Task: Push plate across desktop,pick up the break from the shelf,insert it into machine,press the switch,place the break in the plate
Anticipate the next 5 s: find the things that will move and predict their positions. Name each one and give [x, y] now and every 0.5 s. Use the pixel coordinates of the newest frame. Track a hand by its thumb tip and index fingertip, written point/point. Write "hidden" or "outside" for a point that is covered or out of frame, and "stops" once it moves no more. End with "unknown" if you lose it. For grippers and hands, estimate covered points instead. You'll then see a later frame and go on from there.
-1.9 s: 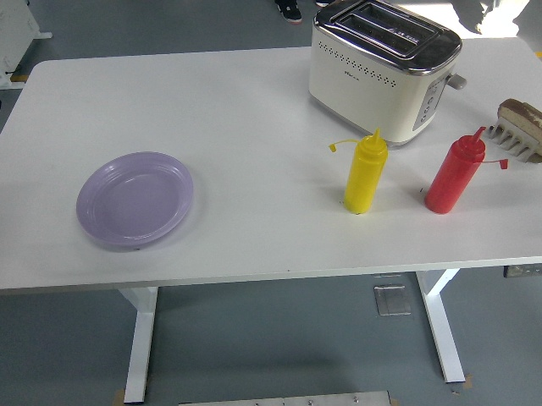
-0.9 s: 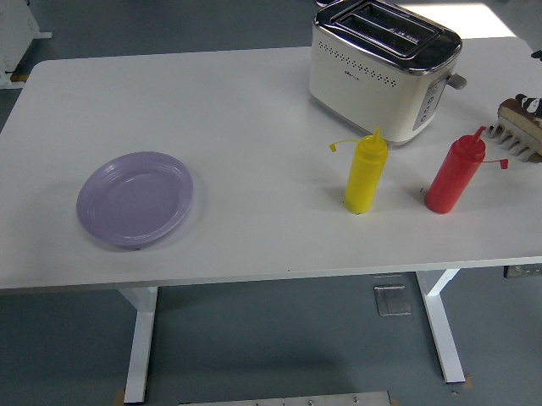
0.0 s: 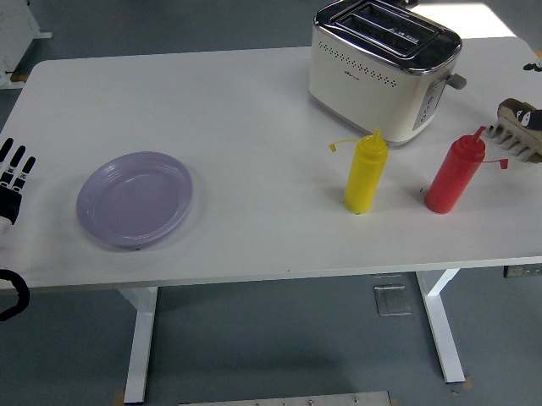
purple plate: [135, 199] [135, 199] [135, 199] [136, 199] [145, 197] [159, 200] [173, 203] [185, 205] [199, 208] [215, 212] [230, 217]
slice of bread: [525, 129] [525, 129] [525, 129] [527, 126] [526, 124] [525, 121] [525, 114] [528, 101] [530, 83] [529, 54] [514, 23]
left robot hand: [0, 140]/[0, 134] [0, 140]/[1, 135] [1, 141]/[26, 137] [8, 142]/[54, 142] [31, 143]/[75, 144] [53, 143]/[96, 145] [70, 142]/[112, 146] [86, 141]/[127, 146] [102, 139]/[143, 146] [123, 137]/[163, 147] [142, 137]/[182, 148]
right robot hand: [517, 114]/[523, 68] [511, 119]/[520, 80] [512, 121]/[519, 94] [517, 117]/[524, 97] [521, 112]/[530, 93] [523, 108]/[533, 90] [527, 100]/[537, 84] [537, 91]/[540, 72] [540, 72]/[540, 52] [540, 40]/[540, 23] [540, 4]/[540, 0]

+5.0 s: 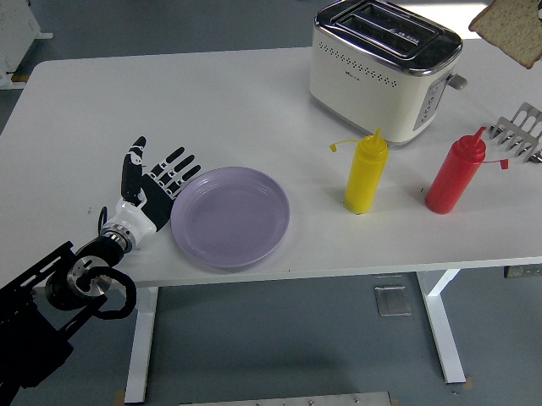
slice of bread: [514, 23] [484, 2] [437, 0] [404, 1] [389, 3] [391, 12] [390, 18] [382, 22] [376, 30] [374, 37] [371, 40]
left robot hand: [142, 137]/[182, 148] [145, 136]/[185, 147] [91, 117]/[137, 120] [42, 102]/[93, 101] [30, 101]/[82, 99] [26, 103]/[79, 101] [25, 100]/[78, 98] [16, 97]/[70, 93] [18, 97]/[73, 91] [20, 99]/[74, 93] [20, 101]/[74, 95]
right robot hand: [540, 4]/[540, 0] [508, 0]/[514, 0] [457, 0]/[462, 0] [419, 0]/[423, 0] [396, 0]/[401, 0] [390, 0]/[396, 0] [386, 2]/[393, 0] [375, 8]/[383, 0] [368, 14]/[376, 0] [367, 23]/[375, 5] [360, 27]/[370, 4]

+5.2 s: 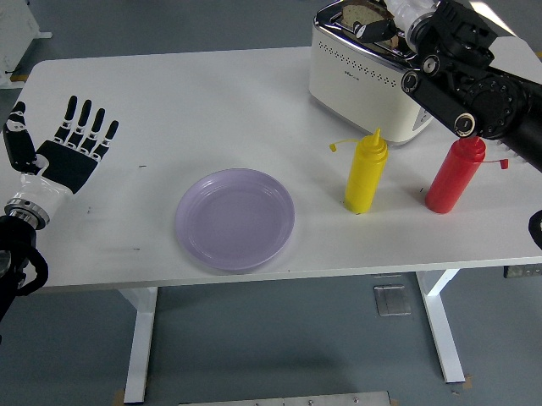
slice of bread: [369, 39] [368, 36] [368, 36] [368, 36] [368, 36] [368, 36] [368, 36] [367, 40] [365, 49] stops
gray toaster lever: hidden [456, 81] [456, 81] [456, 81] [456, 81] [456, 81] [456, 82] [454, 87] [449, 97] [445, 105] [447, 101]
left robot hand: [20, 102]/[74, 96] [19, 101]/[71, 94] [12, 98]/[64, 89] [7, 96]/[59, 86] stops
right robot hand: [356, 27]/[368, 2] [378, 8]/[384, 0] outside outside [496, 54]/[475, 38] [490, 71]/[469, 57] [480, 89]/[460, 77] [473, 96]/[454, 85] [467, 106]/[449, 94] [464, 116]/[444, 103] [463, 112]/[445, 99]

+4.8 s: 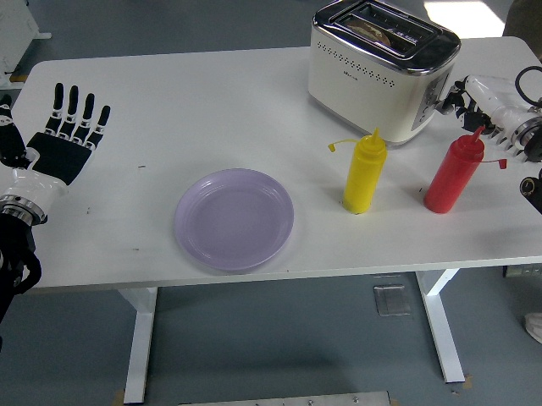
slice of bread: [363, 58] [366, 47] [368, 41] stops
gray toaster lever: [444, 107] [451, 92] [455, 85] [455, 85] [455, 85] [455, 85] [455, 85] [455, 85] hidden hidden hidden
left robot hand: [7, 95]/[59, 84] [5, 98]/[58, 86] [4, 102]/[58, 90] [1, 104]/[54, 92] [0, 105]/[46, 91] [0, 108]/[48, 96] [0, 110]/[50, 99] stops
right robot hand: [462, 118]/[443, 106] [465, 103]/[448, 90] [494, 67]/[474, 51] [452, 17]/[434, 0] [402, 0]/[394, 0] [382, 10]/[370, 0] [366, 16]/[356, 0] [356, 23]/[354, 1] [354, 32]/[360, 3] [353, 31]/[364, 4] [359, 23]/[370, 6]

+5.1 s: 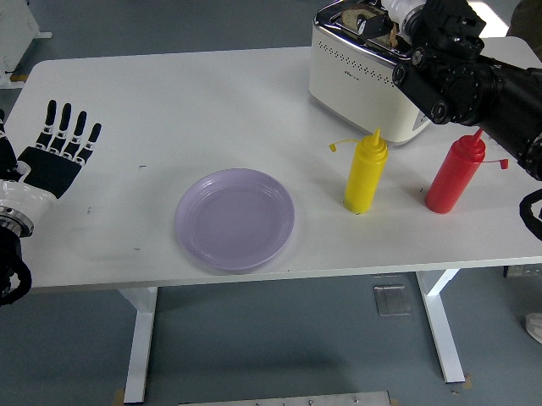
slice of bread: [368, 41] [369, 40] [379, 19] [379, 3] hidden [340, 0] [277, 78] [243, 151] [235, 194] [234, 208] [235, 213]
left robot hand: [0, 110]/[53, 101] [0, 111]/[52, 101] [0, 111]/[49, 101] [0, 111]/[49, 101] [0, 115]/[50, 104] [0, 118]/[47, 107] [0, 117]/[46, 106] [0, 118]/[44, 106] [0, 118]/[41, 106] stops
right robot hand: [360, 21]/[371, 6] [363, 20]/[373, 6] [375, 6]/[383, 0] [376, 0]/[383, 0] outside [339, 0]/[340, 0] [275, 47]/[272, 34] [238, 110]/[235, 93] [226, 155]/[224, 141] [224, 171]/[222, 157] [224, 176]/[223, 162]

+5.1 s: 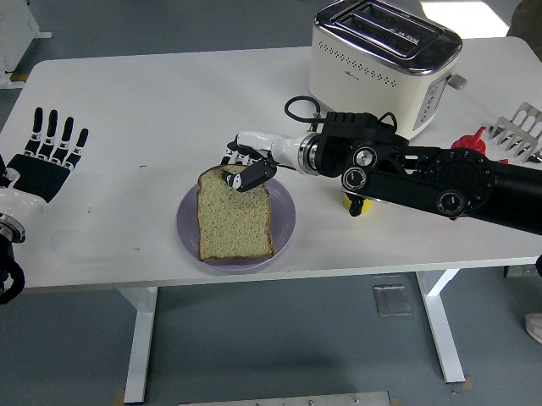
purple plate: [236, 220] [238, 227] stops
slice of bread: [235, 213] [241, 221] [243, 222] [243, 227] stops
left robot hand: [0, 121]/[39, 108] [0, 118]/[35, 107] [0, 113]/[19, 99] [0, 108]/[7, 94] [0, 95]/[17, 80] [0, 79]/[33, 63] [0, 66]/[53, 50] [3, 57]/[60, 40] [15, 66]/[71, 51] [12, 71]/[69, 54] [10, 71]/[68, 55]
right robot hand: [224, 176]/[223, 162] [228, 183]/[224, 170] [233, 184]/[216, 147] [231, 169]/[214, 142] [248, 137]/[226, 121] [327, 31]/[296, 27] [459, 0]/[421, 0] [535, 3]/[483, 0] [540, 14]/[503, 0] stops

